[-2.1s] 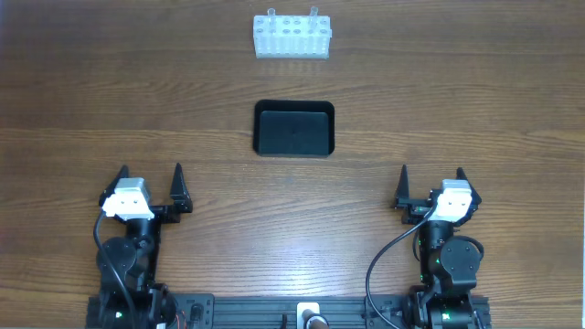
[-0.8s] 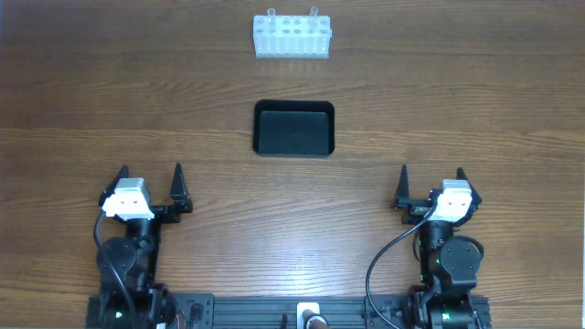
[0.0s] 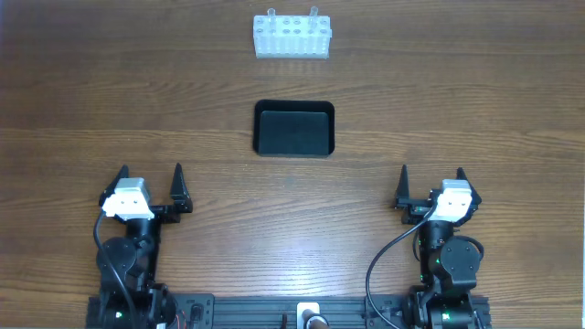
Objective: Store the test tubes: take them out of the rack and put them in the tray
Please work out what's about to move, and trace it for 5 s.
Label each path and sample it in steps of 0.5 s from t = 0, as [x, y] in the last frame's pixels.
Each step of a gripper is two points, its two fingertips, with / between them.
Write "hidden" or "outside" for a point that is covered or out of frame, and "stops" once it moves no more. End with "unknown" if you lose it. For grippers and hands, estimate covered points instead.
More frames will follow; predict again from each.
robot's left gripper: [129, 166]/[178, 164] [129, 166]/[178, 164] [129, 166]/[178, 164] [127, 164]/[176, 162] [112, 159]/[166, 157] [95, 90]/[157, 90] [177, 25]/[231, 29] outside/[287, 5] outside/[300, 4] [252, 14]/[295, 14] [256, 17]/[298, 18]

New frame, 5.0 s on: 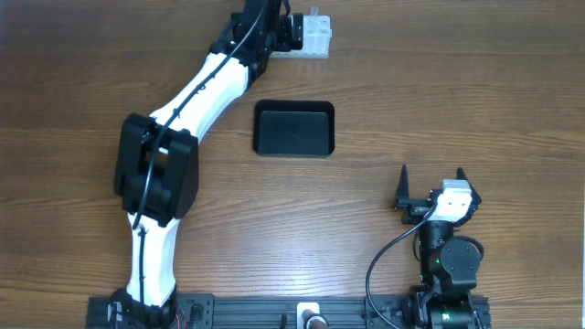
robot's left gripper: [256, 17]/[298, 18] [257, 13]/[298, 17] [258, 12]/[298, 18] [259, 12]/[298, 17] [265, 15]/[293, 17] [274, 16]/[284, 16] [276, 15]/[281, 16] [276, 12]/[282, 13] [274, 1]/[279, 1] outside [261, 54]/[266, 54]

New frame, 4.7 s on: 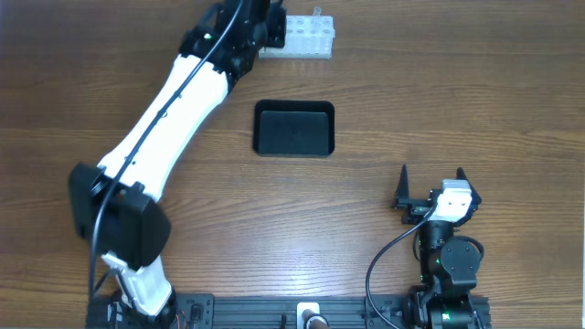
clear test tube: hidden [255, 108] [257, 121] [261, 124] [265, 127] [269, 130] [272, 132] stops
robot's left gripper: [265, 11]/[271, 12] [253, 84]/[258, 84] [255, 97]/[260, 96] [265, 113]/[270, 113] [271, 109]/[275, 108] [269, 113]/[275, 113] [271, 115]/[276, 115] [268, 113]/[284, 113] [269, 48]/[295, 47] [260, 5]/[298, 9] outside/[297, 1]

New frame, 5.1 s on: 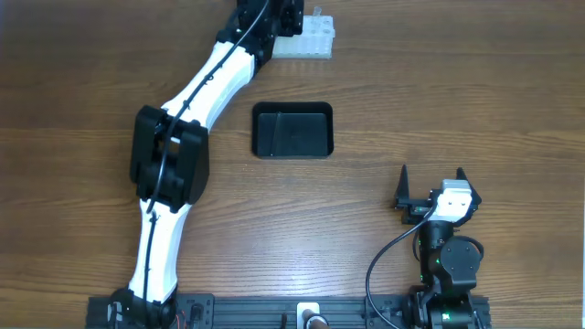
clear test tube: hidden hidden hidden hidden hidden hidden hidden [261, 42] [262, 60] [263, 89] [265, 119]
robot's left gripper: outside/[297, 2] [262, 6]/[294, 10] [264, 6]/[293, 9] [273, 6]/[283, 7] [276, 6]/[280, 6] [278, 8]/[282, 9] outside outside [257, 65]/[262, 64] [264, 92]/[268, 92] [267, 108]/[271, 108]

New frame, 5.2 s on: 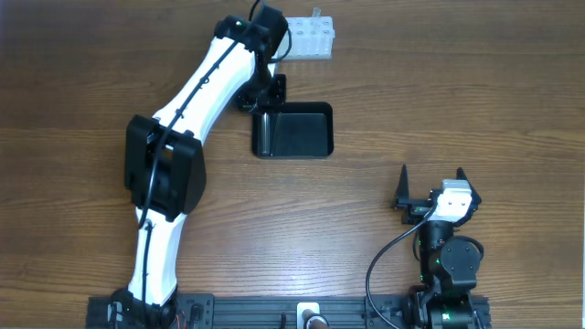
clear test tube: [266, 131] [268, 133] [270, 134] [282, 141] [294, 148] [297, 156] stops
robot's left gripper: [268, 111]/[272, 111] [270, 113]/[274, 113] [269, 119]/[276, 119] [257, 94]/[291, 92] [198, 49]/[253, 45] [135, 112]/[185, 103] [87, 135]/[140, 132] [97, 153]/[148, 149] [116, 165]/[163, 158] [119, 168]/[168, 163] [119, 168]/[168, 163]

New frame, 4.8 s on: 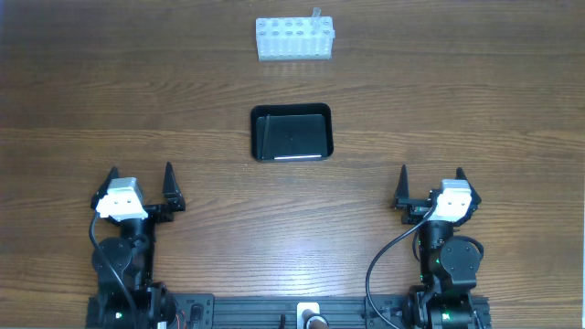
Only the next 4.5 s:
robot's right gripper: [406, 167]/[456, 168] [406, 167]/[456, 168] [406, 166]/[456, 168] [422, 174]/[480, 176] [435, 100]/[502, 99] [370, 19]/[428, 13] [318, 11]/[364, 9] [304, 12]/[344, 10] [303, 13]/[336, 13] [310, 18]/[332, 19]

